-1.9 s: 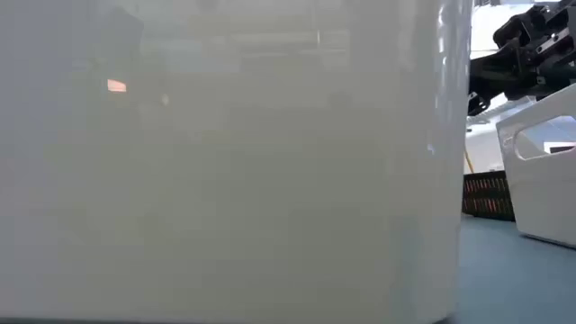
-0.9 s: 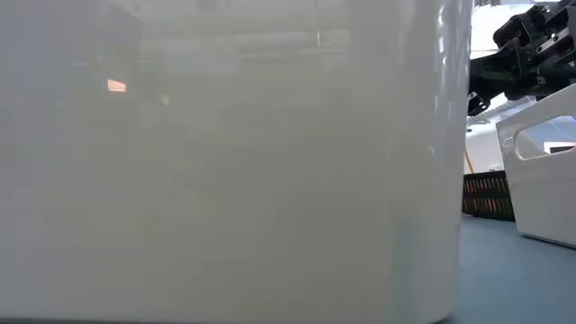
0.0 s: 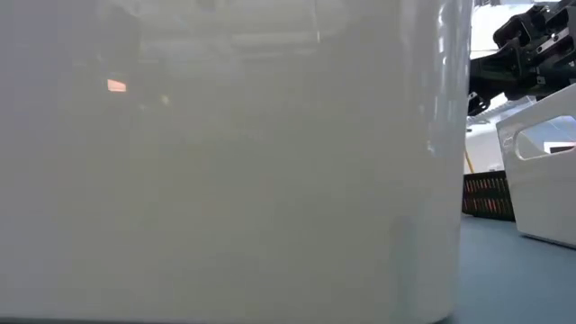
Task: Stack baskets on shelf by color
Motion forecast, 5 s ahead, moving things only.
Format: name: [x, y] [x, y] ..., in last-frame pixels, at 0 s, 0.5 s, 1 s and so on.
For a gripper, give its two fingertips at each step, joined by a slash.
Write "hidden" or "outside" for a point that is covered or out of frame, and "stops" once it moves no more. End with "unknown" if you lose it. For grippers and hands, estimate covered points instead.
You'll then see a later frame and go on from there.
black robot gripper: [450, 75]/[452, 85] [441, 85]/[442, 94] [439, 85]/[440, 95] [436, 75]/[437, 85] [433, 58]/[433, 68] [426, 73]/[426, 83] [417, 69]/[417, 79] [412, 78]/[413, 88] stops

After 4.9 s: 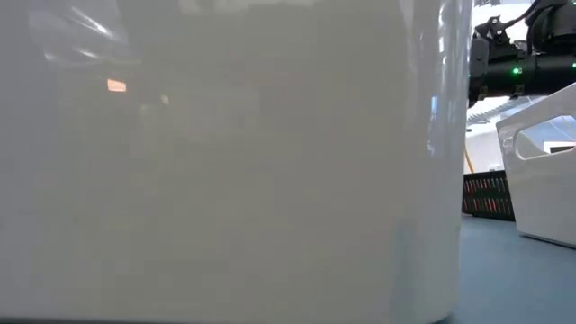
black robot gripper: [412, 76]/[413, 86] [413, 87]/[414, 97] [413, 94]/[415, 103] [414, 95]/[415, 105] [415, 98]/[416, 108] [413, 96]/[415, 106] [412, 96]/[414, 106] [412, 94]/[414, 104] [412, 90]/[414, 100] [412, 85]/[413, 95] [412, 85]/[413, 95]

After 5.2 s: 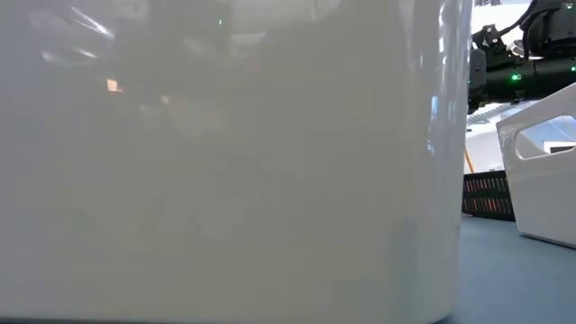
black robot gripper: [412, 85]/[413, 95] [412, 85]/[413, 95] [412, 85]/[413, 95] [413, 89]/[414, 99] [414, 95]/[416, 105] [414, 95]/[416, 105] [414, 95]/[416, 105] [415, 100]/[417, 110] [413, 96]/[415, 106] [416, 69]/[417, 79] [418, 61]/[418, 71]

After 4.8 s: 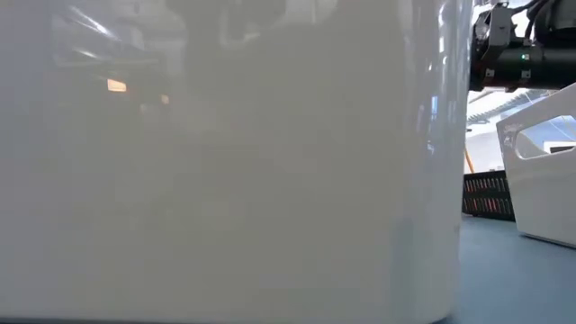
glossy white basket: [230, 157] [230, 157] [199, 153] [176, 151] [176, 151] [176, 151] [191, 151] [214, 151] stops
black robot gripper: [418, 61]/[418, 71] [419, 61]/[419, 70] [417, 50]/[417, 61] [416, 41]/[415, 52] [417, 40]/[416, 50] [415, 46]/[414, 57] [412, 53]/[411, 63] [411, 50]/[410, 61] [415, 31]/[413, 42] [416, 19]/[414, 30] [413, 25]/[410, 36]

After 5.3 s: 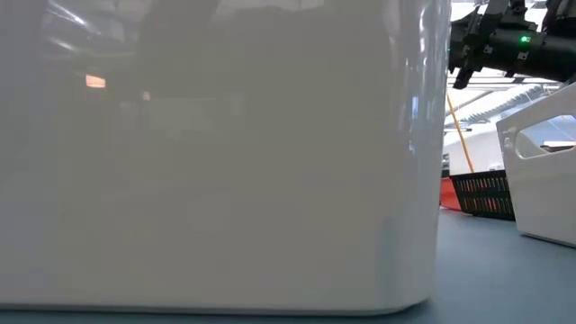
black robot gripper: [412, 25]/[409, 36] [412, 26]/[409, 37] [410, 39]/[409, 50] [408, 57]/[408, 68] [408, 62]/[408, 73] [414, 62]/[414, 72] [420, 57]/[421, 68] [420, 47]/[420, 58] [419, 46]/[419, 57] [417, 54]/[417, 65] [415, 59]/[415, 70]

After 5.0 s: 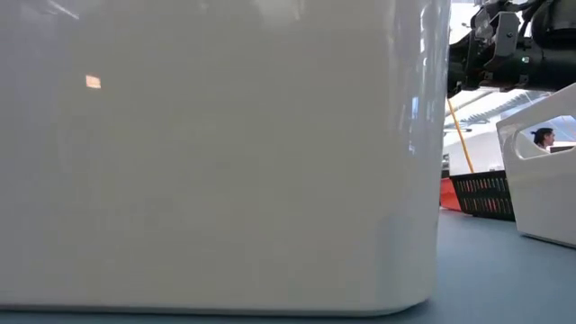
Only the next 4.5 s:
glossy white basket: [214, 151] [226, 157] stops
black robot gripper: [415, 59]/[415, 70] [415, 59]/[415, 70] [414, 61]/[414, 72] [414, 61]/[414, 72] [413, 61]/[413, 72] [411, 62]/[411, 73] [411, 62]/[411, 73] [412, 59]/[412, 69] [418, 41]/[418, 52] [409, 49]/[409, 62]

